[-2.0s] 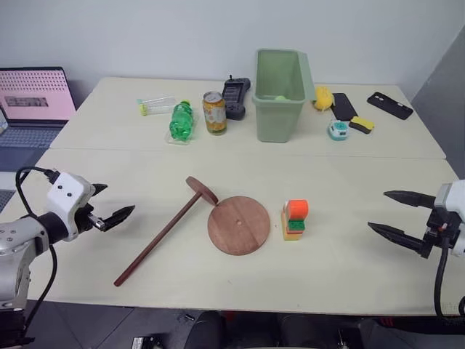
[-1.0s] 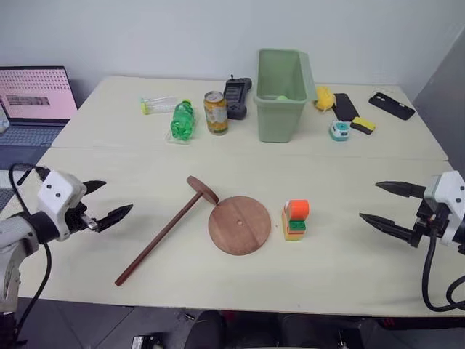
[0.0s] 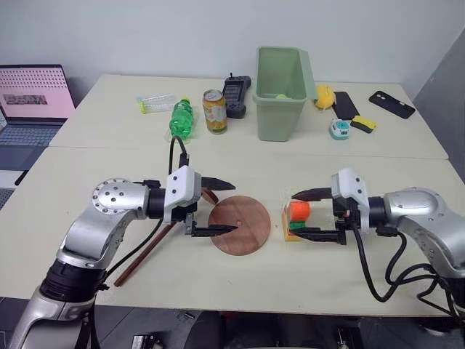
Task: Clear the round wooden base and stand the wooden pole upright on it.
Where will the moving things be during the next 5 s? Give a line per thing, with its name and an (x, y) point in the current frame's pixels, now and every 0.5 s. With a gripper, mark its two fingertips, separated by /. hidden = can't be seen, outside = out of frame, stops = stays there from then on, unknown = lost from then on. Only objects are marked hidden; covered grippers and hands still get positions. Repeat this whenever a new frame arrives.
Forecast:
colorful toy block stack: (294, 220) (296, 220) (300, 214) (390, 181) (398, 184) (404, 186) stops
left gripper: (236, 188)/(238, 228) (237, 189)/(240, 228) (243, 182)/(246, 221) (288, 167)/(291, 208) (290, 162)/(295, 203) (288, 154)/(296, 194) (166, 151)/(185, 178) (166, 196)/(180, 221) (171, 211)/(185, 234) (175, 213)/(183, 225) (176, 212)/(182, 222)
right gripper: (291, 197)/(288, 231) (289, 199)/(288, 220) (297, 191)/(293, 211) (398, 162)/(385, 171) (417, 152)/(394, 163) (439, 138)/(403, 151) (351, 166)/(333, 201) (298, 201)/(289, 242) (284, 211)/(275, 254) (284, 214)/(273, 257) (284, 214)/(273, 257)

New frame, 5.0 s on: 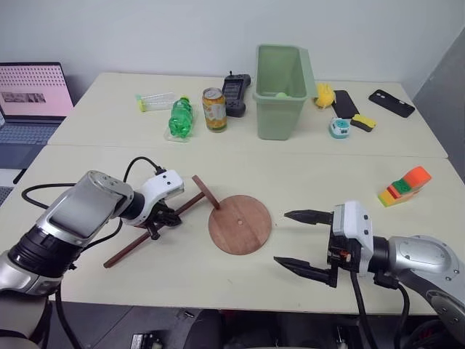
wooden pole with disc top: (169, 218) (201, 108) (249, 119) (254, 130) (246, 140) (243, 145) (243, 147) (251, 153) (250, 153) stops
left gripper: (176, 212)/(182, 222) (206, 124)/(210, 129) (257, 135)/(262, 140) (263, 143)/(269, 148) (255, 152)/(260, 156) (254, 158)/(259, 163) (254, 159)/(259, 164) (260, 164)/(266, 169) (258, 163)/(264, 168) stops
right gripper: (284, 214)/(273, 257) (294, 212)/(286, 256) (296, 213)/(282, 253) (297, 212)/(283, 251) (296, 212)/(283, 250) (291, 214)/(278, 254) (286, 216)/(274, 255) stops

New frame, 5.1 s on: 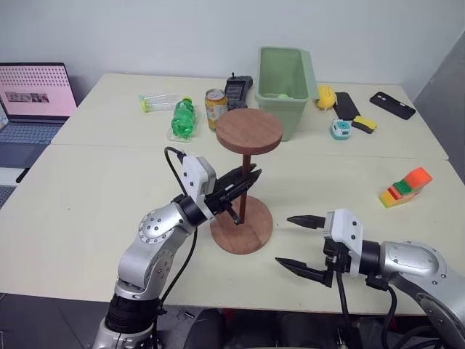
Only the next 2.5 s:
wooden pole with disc top: (247, 154) (243, 156) (235, 164) (234, 167) (231, 167) (222, 167)
round wooden base: (240, 225) (240, 225) (240, 225) (238, 226) (235, 227) (229, 227)
left gripper: (256, 164)/(262, 169) (254, 166)/(259, 171) (248, 173)/(253, 177) (246, 176)/(251, 181) (230, 191)/(243, 204) (222, 189)/(232, 207)

